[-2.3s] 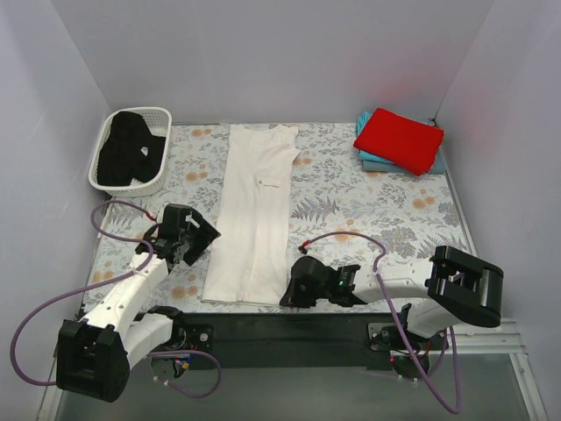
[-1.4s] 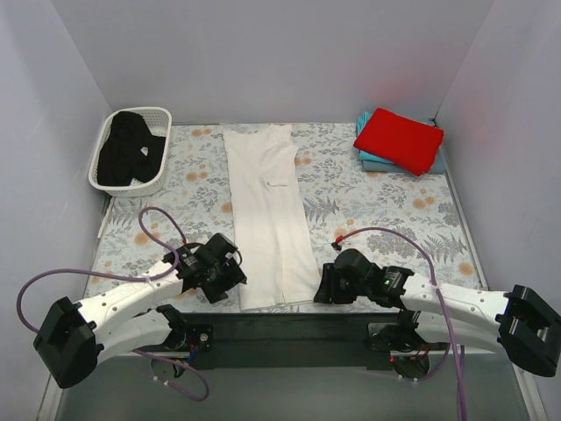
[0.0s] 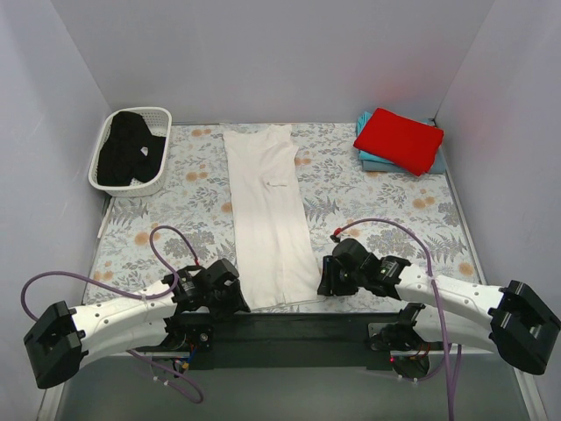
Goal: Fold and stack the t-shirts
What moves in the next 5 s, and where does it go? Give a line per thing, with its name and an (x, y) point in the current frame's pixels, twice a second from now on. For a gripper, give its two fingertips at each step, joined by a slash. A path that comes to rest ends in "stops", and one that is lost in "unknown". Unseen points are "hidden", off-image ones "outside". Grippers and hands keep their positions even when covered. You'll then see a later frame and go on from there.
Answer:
white t-shirt with black print: (271, 218) (271, 218) (271, 218) (271, 218) (271, 219) (272, 223) (269, 218) (266, 203) (265, 196) (264, 192) (264, 190)
robot's left gripper: (235, 317)/(249, 309) (237, 315)/(249, 308) (237, 311)/(249, 304) (240, 307)/(252, 301) (248, 304)/(250, 302) (252, 316)/(253, 316) (255, 278)/(256, 277) (248, 240)/(250, 239) (241, 218)/(242, 217) (237, 204)/(238, 203) (236, 197)/(237, 196)
robot's right gripper: (318, 291)/(328, 291) (318, 293)/(327, 292) (318, 293)/(327, 292) (318, 292)/(327, 292) (317, 293)/(324, 293) (319, 303)/(319, 303) (303, 263)/(303, 263) (299, 219)/(299, 219) (296, 194)/(296, 194) (297, 188)/(297, 188) (299, 186)/(299, 186)

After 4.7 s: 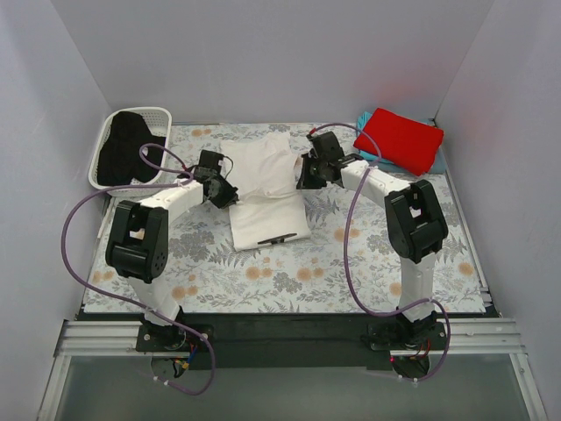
white t-shirt with black print: (264, 191) (264, 189) (264, 187) (264, 185) (264, 184) (265, 185) (267, 196) (270, 209) (273, 221) (273, 216) (273, 210)
robot's left gripper: (235, 201)/(236, 200) (234, 194)/(236, 193) (227, 186)/(231, 182) (257, 197)/(258, 196) (248, 183)/(249, 182) (246, 189)/(247, 188) (244, 212)/(244, 211) (235, 222)/(239, 218) (264, 269)/(264, 269) (259, 279)/(260, 279) (262, 267)/(263, 266)
robot's right gripper: (298, 187)/(298, 187) (298, 184)/(298, 184) (296, 172)/(306, 173) (262, 189)/(267, 189) (269, 178)/(273, 180) (276, 182)/(281, 184) (281, 207)/(286, 208) (286, 220)/(295, 221) (265, 220)/(273, 219) (260, 218)/(267, 218) (261, 208)/(268, 209)

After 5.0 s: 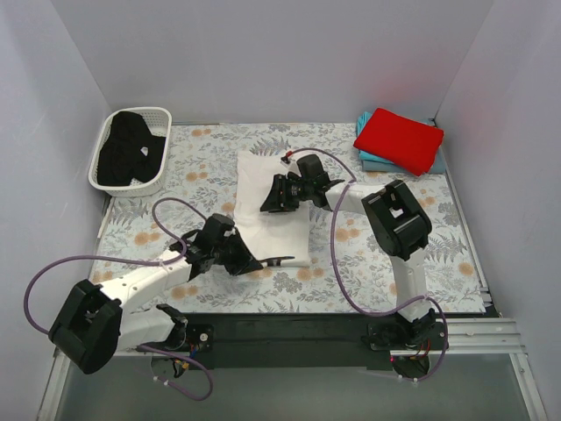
robot's left gripper: (262, 267)/(263, 266) (256, 218)/(256, 218) (248, 211)/(249, 210) (245, 210)/(247, 208) (245, 221)/(247, 219) (247, 255)/(248, 254) (243, 263)/(245, 261) (241, 265)/(246, 261) (237, 276)/(244, 270) (240, 277)/(253, 263) (237, 274)/(246, 265)
robot's right gripper: (261, 208)/(268, 209) (268, 195)/(275, 195) (286, 249)/(294, 250) (293, 259)/(301, 259) (299, 251)/(308, 251) (295, 216)/(302, 218) (304, 216)/(312, 218) (309, 263)/(317, 264) (313, 269)/(323, 271) (313, 267)/(322, 271) (311, 264)/(319, 268)

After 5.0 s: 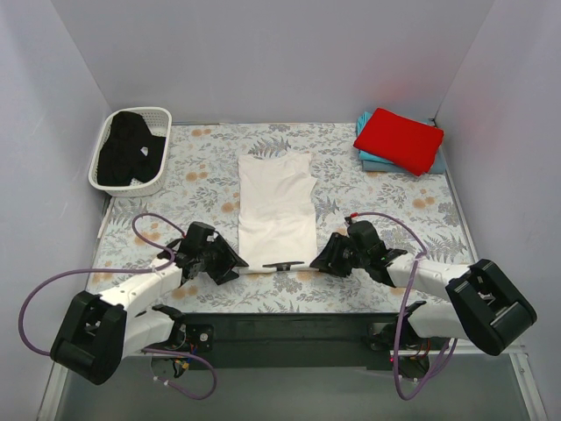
white t-shirt with black print: (277, 214) (277, 214) (276, 218) (278, 227) (279, 220) (279, 209) (279, 202) (279, 196) stops
robot's left gripper: (237, 274)/(246, 265) (241, 269)/(244, 267) (243, 272)/(244, 271) (247, 288)/(248, 287) (256, 246)/(257, 245) (248, 200)/(249, 198) (243, 171)/(243, 170) (235, 170)/(241, 161) (255, 171)/(256, 170) (264, 213)/(265, 213) (278, 188)/(279, 188)
robot's right gripper: (311, 264)/(319, 268) (312, 264)/(316, 266) (314, 268)/(314, 268) (321, 289)/(321, 289) (313, 248)/(313, 248) (315, 202)/(315, 202) (306, 166)/(306, 166) (302, 154)/(322, 159) (286, 175)/(297, 177) (297, 203)/(305, 205) (318, 186)/(332, 190)

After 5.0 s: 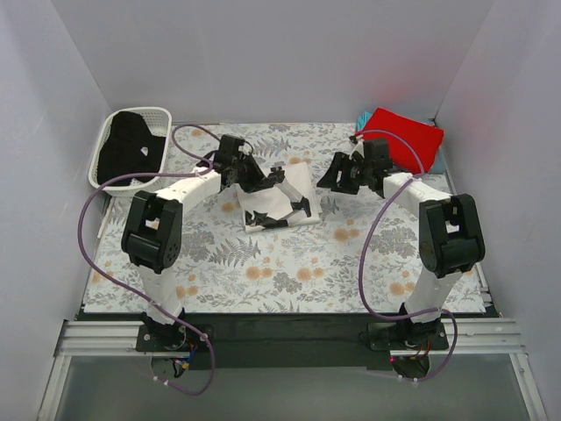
white t-shirt with black print: (280, 197) (280, 197) (280, 197) (285, 195) (299, 181) (322, 157) (344, 141) (361, 134) (379, 126) (391, 130) (394, 132)
robot's left gripper: (273, 187)/(274, 186) (295, 220)/(296, 220) (295, 221)/(296, 220) (286, 185)/(288, 185) (261, 196)/(262, 195) (255, 203)/(256, 202) (255, 204)/(256, 204) (255, 206)/(256, 205) (256, 208)/(257, 208) (257, 210)/(259, 209) (250, 210)/(253, 208)
robot's right gripper: (317, 185)/(330, 189) (310, 197)/(327, 202) (300, 200)/(305, 202) (309, 197)/(309, 197) (330, 168)/(330, 168) (346, 134)/(346, 134) (358, 115)/(358, 115) (360, 98)/(360, 98) (402, 101)/(402, 101) (411, 117)/(440, 119) (345, 136)/(373, 136)

